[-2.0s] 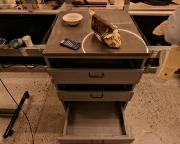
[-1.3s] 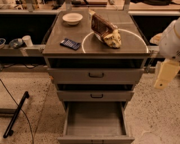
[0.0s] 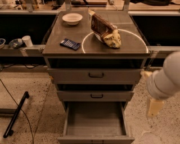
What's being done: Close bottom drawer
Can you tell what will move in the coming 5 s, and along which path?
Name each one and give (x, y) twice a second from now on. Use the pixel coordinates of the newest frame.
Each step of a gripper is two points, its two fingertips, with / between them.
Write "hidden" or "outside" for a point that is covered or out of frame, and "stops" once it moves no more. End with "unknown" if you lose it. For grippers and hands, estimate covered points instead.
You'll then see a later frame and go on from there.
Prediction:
robot gripper with yellow fingers: (141, 73)/(149, 117) (140, 88)/(148, 127) (140, 94)/(148, 132) (132, 99)/(143, 134) (122, 111)/(133, 141) (120, 118)/(128, 143) (119, 126)/(124, 143) (120, 131)/(122, 139) (121, 133)/(122, 138) (121, 136)/(122, 139) (122, 141)/(123, 143)

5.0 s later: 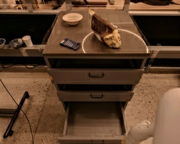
grey drawer with black handle: (96, 124) (96, 124) (96, 124) (96, 124) (96, 124) (96, 124) (95, 116) stops
robot gripper with yellow fingers: (122, 141)/(123, 143) (121, 140)/(122, 143) (120, 139)/(120, 142) (119, 140)/(120, 143) (118, 140)/(119, 143) (117, 138)/(119, 143) (114, 129)/(122, 143) (115, 130)/(122, 143) (116, 134)/(121, 143) (119, 137)/(121, 142) (117, 136)/(117, 139)

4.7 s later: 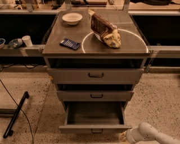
grey drawer with black handle: (95, 116) (95, 116) (95, 116) (95, 116) (95, 116) (95, 111) (95, 110) (95, 110) (95, 110) (95, 110) (95, 107)
robot gripper with yellow fingers: (119, 139)/(120, 141) (115, 135)/(116, 137) (113, 133)/(113, 136) (111, 133)/(111, 136) (111, 132)/(109, 141) (114, 125)/(112, 143) (110, 125)/(109, 140) (104, 127)/(103, 133) (102, 126)/(102, 130) (101, 123)/(101, 133) (103, 119)/(102, 138)

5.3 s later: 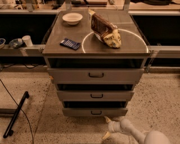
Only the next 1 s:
robot gripper with yellow fingers: (105, 116)/(102, 139) (105, 115)/(103, 136) (105, 114)/(103, 135)

